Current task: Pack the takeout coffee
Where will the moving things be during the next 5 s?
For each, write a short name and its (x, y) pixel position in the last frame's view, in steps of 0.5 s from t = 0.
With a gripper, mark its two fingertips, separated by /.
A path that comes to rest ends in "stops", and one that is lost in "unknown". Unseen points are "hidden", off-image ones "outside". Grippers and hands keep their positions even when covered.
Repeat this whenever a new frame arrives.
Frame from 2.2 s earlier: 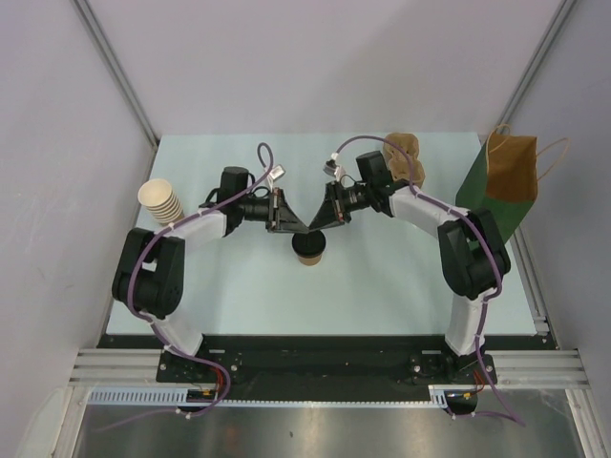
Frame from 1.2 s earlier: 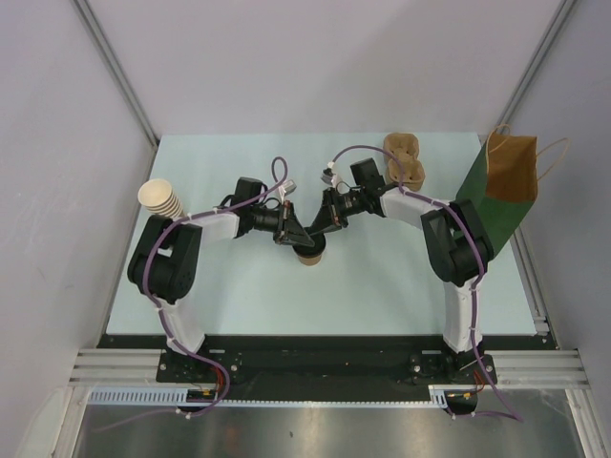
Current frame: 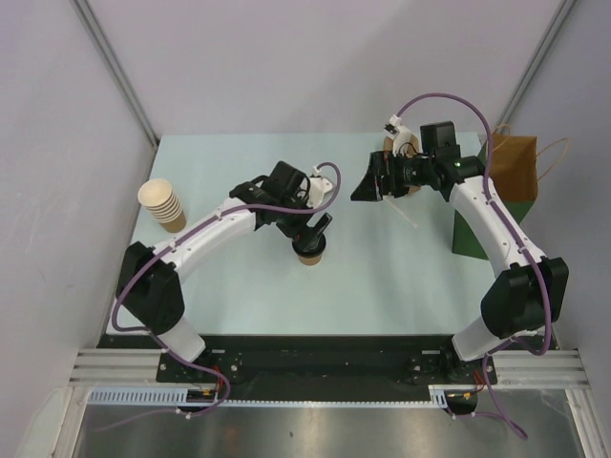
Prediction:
coffee cup with black lid: (308, 245) (308, 245) (308, 245) (308, 245) (284, 229) (223, 187) (224, 193) stops
robot's left gripper: (294, 223)/(316, 245) (299, 227)/(319, 248) (302, 229)/(319, 247) (304, 231)/(318, 246) (274, 207)/(291, 221) (214, 177)/(234, 184) (215, 184)/(235, 189) (211, 175)/(239, 181) (217, 147)/(248, 158) (253, 179)/(280, 194) (255, 176)/(282, 190)
robot's right gripper: (352, 197)/(371, 193) (352, 198)/(371, 193) (353, 199)/(371, 194) (354, 198)/(372, 194) (355, 198)/(373, 194) (355, 197)/(373, 194) (355, 197)/(373, 194) (364, 186)/(383, 183) (394, 162)/(419, 155) (397, 159)/(413, 156) (389, 156)/(400, 155)

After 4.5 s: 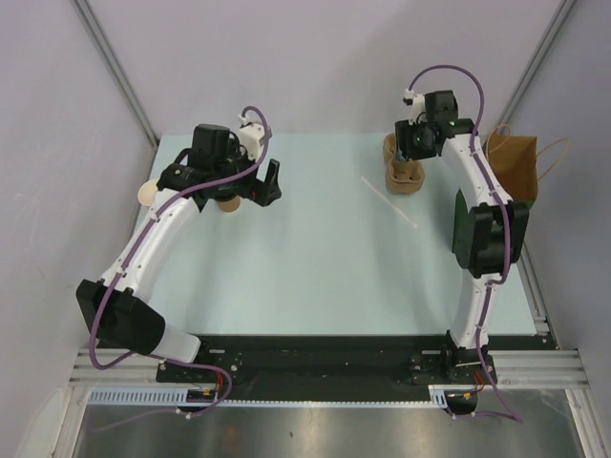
robot's right gripper: (396, 159)/(411, 156) (388, 155)/(399, 155) (385, 155)/(393, 155) (386, 153)/(394, 153) (383, 158)/(392, 157) (385, 160)/(394, 159) (389, 163)/(393, 163) (392, 157)/(394, 156) stops

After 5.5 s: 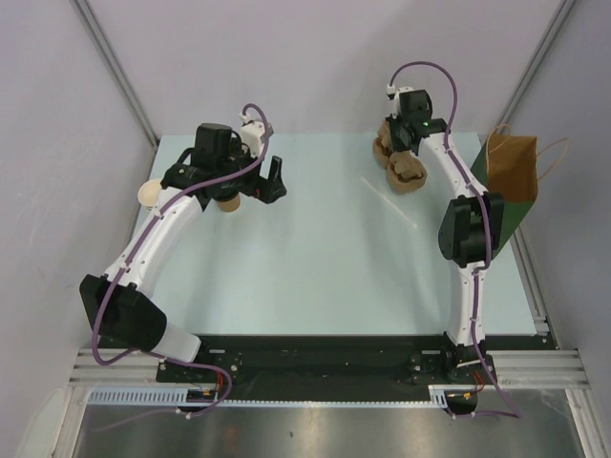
single pulp cup carrier: (401, 150) (401, 143) (362, 149) (312, 184) (267, 229) (234, 250) (221, 263) (219, 271) stops
robot's left gripper: (259, 178)/(285, 191) (260, 177)/(286, 191) (245, 174)/(272, 182) (221, 172)/(244, 172) (196, 159)/(220, 155) (185, 152)/(209, 148) (185, 159)/(209, 155) (188, 184)/(214, 185) (191, 204)/(220, 211) (191, 196)/(220, 203) (193, 194)/(221, 201)
robot's right gripper: (400, 145)/(400, 145) (403, 138)/(403, 138) (370, 138)/(370, 138) (306, 172)/(306, 172) (271, 236)/(271, 236) (237, 235)/(237, 235) (225, 287)/(229, 263) (270, 219)/(285, 189) (530, 120)/(575, 121) (536, 161)/(570, 171) (525, 171)/(525, 171)

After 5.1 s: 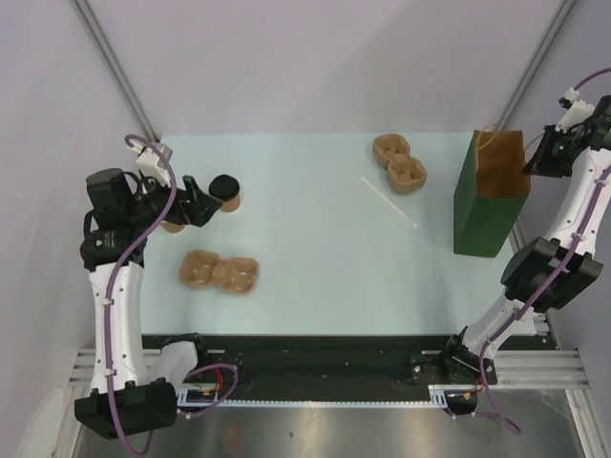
green paper bag: (491, 194) (449, 183) (368, 214) (362, 223) (358, 236) (360, 240) (359, 242) stops
robot's left gripper: (193, 194)/(221, 201) (189, 190)/(219, 197) (208, 180)/(234, 190) (252, 156)/(274, 170) (314, 164)/(333, 183) (326, 177)/(327, 178) (306, 217)/(306, 217) (320, 226)/(320, 226) (312, 219)/(324, 226) (282, 179)/(302, 195) (171, 236)/(196, 233)
robot's right gripper: (526, 170)/(526, 170) (464, 163)/(464, 163) (395, 202)/(395, 202) (388, 212)/(388, 212) (386, 219)/(386, 219) (387, 224)/(387, 224) (392, 234)/(392, 234) (388, 238)/(388, 238) (384, 233)/(392, 238) (382, 217)/(403, 229) (403, 202)/(427, 201)

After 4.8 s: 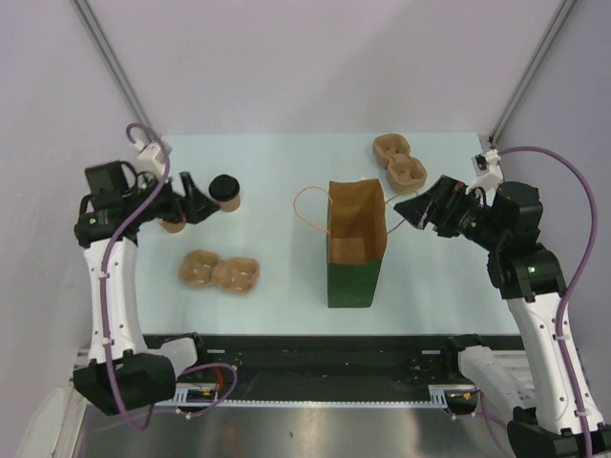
single pulp cup carrier: (219, 271) (219, 271) (219, 271) (219, 271) (219, 271) (222, 271) (235, 267) (229, 249) (248, 281) (256, 290) (256, 290)
robot's left gripper: (195, 202)/(220, 205) (160, 268)/(181, 264) (168, 283)/(178, 279) (173, 282)/(181, 278) (177, 279)/(182, 277) (184, 273)/(186, 273) (199, 258)/(199, 258) (194, 227)/(194, 227) (234, 257)/(234, 257) (241, 251)/(247, 260) (244, 252)/(249, 258)
robot's right gripper: (397, 205)/(421, 211) (404, 191)/(428, 184) (403, 190)/(425, 183) (401, 189)/(423, 182) (400, 187)/(422, 182) (400, 187)/(421, 182) (400, 188)/(422, 182) (403, 177)/(428, 165) (402, 177)/(427, 165) (402, 169)/(426, 155) (398, 144)/(420, 131)

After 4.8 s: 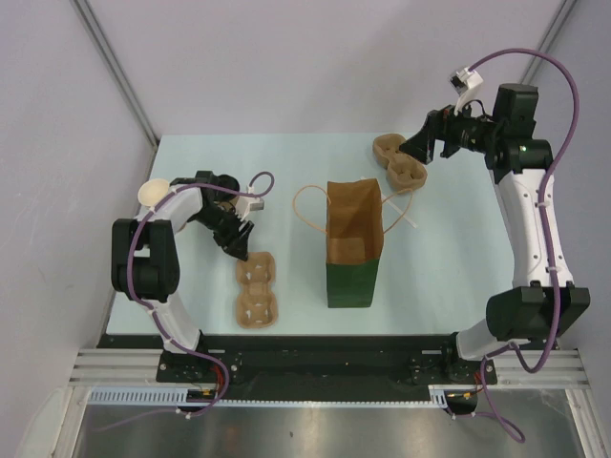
single pulp cup carrier: (256, 290) (256, 290) (256, 291) (252, 281) (240, 237) (252, 189) (313, 183) (338, 206) (343, 225) (340, 233) (338, 241)
green paper bag: (354, 242) (354, 242) (354, 242) (354, 242) (355, 244) (352, 242) (348, 237) (347, 237) (345, 238) (341, 237) (340, 236)
robot's left gripper: (241, 251)/(248, 259) (246, 255)/(249, 258) (247, 259)/(247, 259) (239, 254)/(239, 254) (206, 197)/(206, 197) (199, 148)/(199, 148) (270, 141)/(270, 141) (319, 178)/(319, 178) (330, 197)/(330, 197) (332, 208)/(332, 208) (332, 213)/(332, 213)
robot's right gripper: (401, 146)/(424, 133) (384, 149)/(403, 132) (369, 167)/(384, 145) (357, 188)/(365, 164) (353, 183)/(353, 183) (358, 183)/(358, 183) (351, 187)/(351, 187) stops

